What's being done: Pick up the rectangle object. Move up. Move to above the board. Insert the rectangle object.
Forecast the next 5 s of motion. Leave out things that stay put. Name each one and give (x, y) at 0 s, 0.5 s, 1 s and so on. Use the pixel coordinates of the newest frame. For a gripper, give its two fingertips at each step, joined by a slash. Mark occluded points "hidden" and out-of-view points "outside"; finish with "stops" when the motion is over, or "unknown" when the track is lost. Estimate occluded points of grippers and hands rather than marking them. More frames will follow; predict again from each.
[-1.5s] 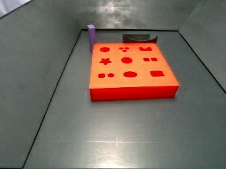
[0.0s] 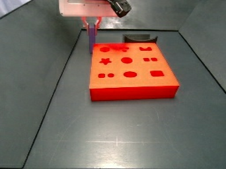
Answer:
purple rectangular peg: (92, 39) (94, 37) (95, 34) (95, 23) (92, 10) (90, 0) hidden hidden hidden hidden (102, 0)
gripper: (98, 35)/(88, 35) (100, 33)/(90, 33) (101, 31)/(92, 32) (101, 18)/(90, 19) (98, 1)/(87, 1) outside outside outside outside outside outside

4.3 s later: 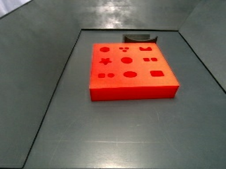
purple rectangular peg: hidden (101, 0) (103, 0) (111, 2) (119, 4) (129, 11) (141, 26) (150, 48) (159, 55) (165, 57) (156, 62)
gripper: outside outside outside outside outside outside (148, 21)/(143, 15) (155, 47)/(152, 39) (165, 57)/(162, 49) (173, 56)/(168, 49) (162, 61)/(157, 53)

